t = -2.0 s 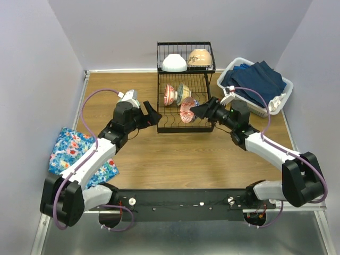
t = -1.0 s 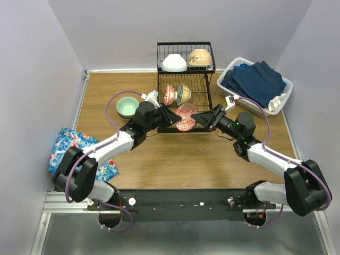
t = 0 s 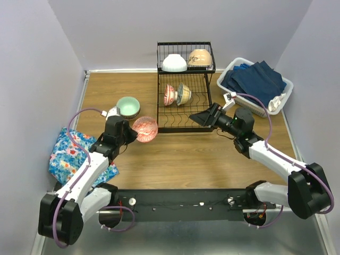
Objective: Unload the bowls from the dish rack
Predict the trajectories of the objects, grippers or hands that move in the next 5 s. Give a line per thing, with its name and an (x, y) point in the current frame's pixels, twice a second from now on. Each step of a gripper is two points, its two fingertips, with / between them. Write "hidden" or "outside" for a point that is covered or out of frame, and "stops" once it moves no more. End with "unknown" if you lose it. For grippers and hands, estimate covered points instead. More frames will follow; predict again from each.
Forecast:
red geometric-patterned bowl: (144, 129) (135, 138) stops
yellow and blue patterned bowl: (184, 95) (184, 95) (184, 95) (184, 95) (184, 95) (184, 95) (184, 95) (185, 95) (188, 96) (189, 102) (180, 111)
robot's left gripper: (137, 132)/(137, 132) (126, 143)/(126, 143) (122, 143)/(130, 136) (109, 132)/(125, 126) (108, 127)/(126, 124) (110, 127)/(127, 124) (110, 127)/(128, 124) (111, 127)/(128, 124) (111, 127)/(129, 124) (116, 128)/(133, 125) (135, 123)/(150, 119)
robot's right gripper: (190, 116)/(197, 118) (191, 120)/(201, 121) (190, 119)/(200, 119) (185, 107)/(198, 108) (182, 97)/(195, 98) (179, 94)/(192, 95) (178, 94)/(189, 94) (178, 94)/(187, 93) (182, 95)/(193, 95) (187, 97)/(198, 98) (183, 108)/(190, 109)

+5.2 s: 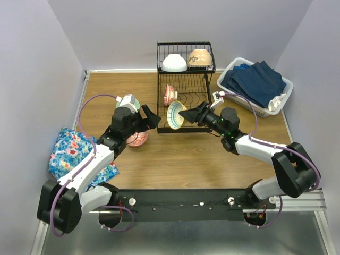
yellow and blue patterned bowl: (177, 115) (174, 117) (163, 121) (149, 127) (137, 132) (135, 136) stops
robot's left gripper: (145, 120)/(159, 117) (156, 120)/(167, 115) (167, 121)/(168, 121) (156, 123)/(156, 123) (126, 135)/(126, 135) (126, 139)/(126, 139) (124, 138)/(132, 133) (116, 137)/(130, 131) (110, 134)/(127, 129) stops
robot's right gripper: (180, 112)/(186, 113) (180, 114)/(182, 116) (179, 116)/(182, 118) (179, 118)/(183, 119) (180, 122)/(188, 122) (181, 122)/(189, 122) (182, 124)/(190, 124) (178, 119)/(187, 118) (173, 107)/(185, 108) (168, 100)/(181, 101) (163, 94)/(177, 95)

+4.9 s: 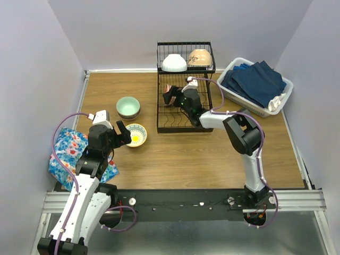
orange floral bowl: (170, 95) (170, 95) (170, 95) (176, 96) (179, 102) (174, 108) (167, 115) (169, 119) (170, 122) (170, 124) (156, 125)
robot's left gripper: (112, 135)/(129, 131) (112, 135)/(129, 131) (112, 135)/(129, 131) (111, 134)/(128, 131) (116, 132)/(132, 128) (131, 123)/(145, 118) (149, 121)/(161, 117) (156, 119)/(161, 117) (161, 121)/(164, 120) (162, 123)/(162, 123) (146, 126)/(146, 126)
robot's right gripper: (163, 95)/(177, 96) (164, 94)/(177, 95) (164, 95)/(175, 95) (170, 96)/(182, 95) (177, 99)/(188, 100) (171, 113)/(179, 114) (169, 114)/(174, 115) (171, 118)/(176, 119) (173, 121)/(177, 122) (174, 120)/(178, 122) (171, 119)/(177, 119)

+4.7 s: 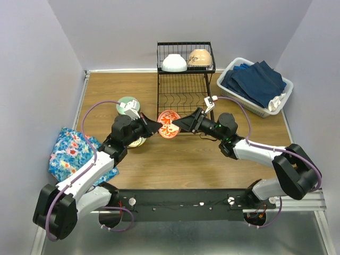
orange floral bowl: (169, 124) (150, 126) (137, 132) stops
robot's left gripper: (161, 123)/(161, 123) (142, 127)/(142, 127) (125, 134)/(125, 134) (123, 136)/(126, 135) (115, 133)/(130, 128) (110, 133)/(127, 129) (110, 132)/(127, 128) (110, 132)/(128, 128) (112, 132)/(129, 129) stops
robot's right gripper: (173, 121)/(177, 122) (171, 118)/(177, 118) (174, 119)/(185, 117) (180, 119)/(192, 116) (184, 103)/(200, 96) (194, 74)/(210, 61) (178, 74)/(187, 57) (175, 75)/(183, 58) (195, 58)/(209, 53) (203, 51)/(209, 60) (198, 56)/(202, 68)

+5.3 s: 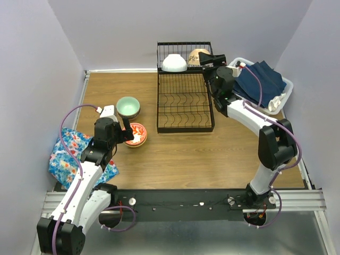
beige bowl with flower motif: (200, 58) (200, 56) (200, 56) (200, 56) (200, 56) (200, 56) (200, 55) (199, 53) (198, 51) stops
robot's right gripper: (200, 53)/(204, 65) (199, 49)/(201, 62) (199, 48)/(203, 63) (198, 39)/(204, 55) (195, 47)/(202, 63) (195, 49)/(201, 65) (196, 48)/(201, 64) (196, 45)/(200, 61) (196, 46)/(200, 57) (195, 43)/(199, 53) (196, 44)/(198, 52)

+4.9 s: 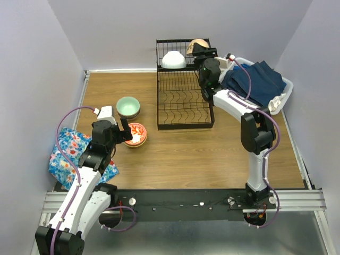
beige bowl with flower motif: (198, 49) (199, 49) (198, 50) (198, 50) (198, 50) (198, 49) (198, 49) (198, 49) (198, 51) (199, 68) (200, 72)
white bowl: (174, 60) (174, 60) (174, 60) (174, 60) (174, 60) (174, 60) (174, 60) (174, 60) (174, 62) (175, 81) (175, 87)
black wire dish rack: (185, 84) (185, 84) (185, 84) (185, 84) (185, 84) (185, 84) (185, 84) (185, 84) (186, 86) (187, 104) (188, 109)
robot's left gripper: (112, 130)/(129, 128) (112, 131)/(129, 128) (112, 131)/(129, 128) (111, 131)/(129, 128) (112, 131)/(129, 128) (118, 125)/(136, 124) (118, 122)/(135, 121) (122, 124)/(139, 124) (119, 128)/(137, 128) stops
robot's right gripper: (196, 44)/(198, 52) (198, 45)/(199, 50) (200, 44)/(200, 44) (200, 45)/(200, 46) (204, 41)/(212, 46) (201, 72)/(215, 72) (187, 112)/(201, 109) (180, 122)/(195, 119) (182, 125)/(197, 123) (185, 146)/(201, 144) (188, 127)/(206, 123)

